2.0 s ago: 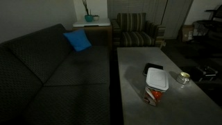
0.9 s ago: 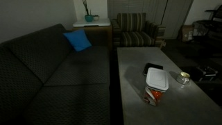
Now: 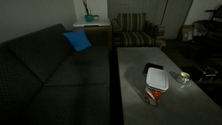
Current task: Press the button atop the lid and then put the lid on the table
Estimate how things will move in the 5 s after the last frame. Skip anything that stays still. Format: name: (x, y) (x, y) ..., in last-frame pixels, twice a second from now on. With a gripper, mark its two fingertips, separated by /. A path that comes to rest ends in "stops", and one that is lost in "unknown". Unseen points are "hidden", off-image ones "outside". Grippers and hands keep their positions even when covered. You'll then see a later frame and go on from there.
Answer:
gripper: outside outside outside outside outside (196, 21)/(200, 15) (193, 21)/(196, 16) (178, 28)/(173, 28) (175, 45)/(169, 48) (174, 45)/(168, 48) (170, 49)/(165, 53)

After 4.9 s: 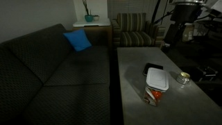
gripper: (171, 48)/(165, 52) (164, 56)/(161, 60) (161, 62)/(160, 64) (163, 68)/(163, 69) (161, 75)/(161, 75) (157, 76)/(157, 76) (154, 75)/(154, 75) (153, 74)/(153, 74) (154, 71)/(154, 71) (159, 74)/(159, 74) (159, 76)/(159, 76)

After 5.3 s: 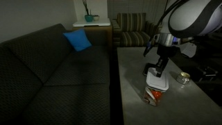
gripper: (159, 77)/(159, 77) (159, 78)/(159, 78) (159, 78)/(159, 78) (159, 78)/(159, 78) (159, 78)/(159, 78) (156, 71)/(156, 71) (158, 68)/(158, 68) (161, 70)/(161, 73) (155, 65)/(156, 72) (155, 68)/(156, 77) (158, 71)/(158, 80)

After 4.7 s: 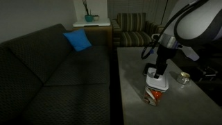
white push-button lid: (157, 79) (157, 79) (156, 78) (155, 77) (157, 69) (163, 61) (180, 58) (189, 59) (188, 71) (186, 84) (178, 84)
gripper: (156, 69)/(156, 78) (158, 72)/(158, 80) (156, 73)/(155, 78) (156, 72)/(155, 78) (156, 65)/(155, 70) (162, 56)/(162, 60) (180, 53)/(180, 57) (192, 53)/(192, 56) (189, 66)/(187, 69) (188, 80)/(185, 83) (180, 81)/(175, 83)

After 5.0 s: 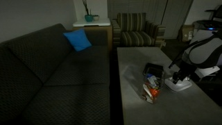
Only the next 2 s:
gripper: (180, 81)/(175, 83) (177, 82)/(172, 84) (176, 82)/(170, 84) (174, 77)/(165, 79) (171, 61)/(162, 63)

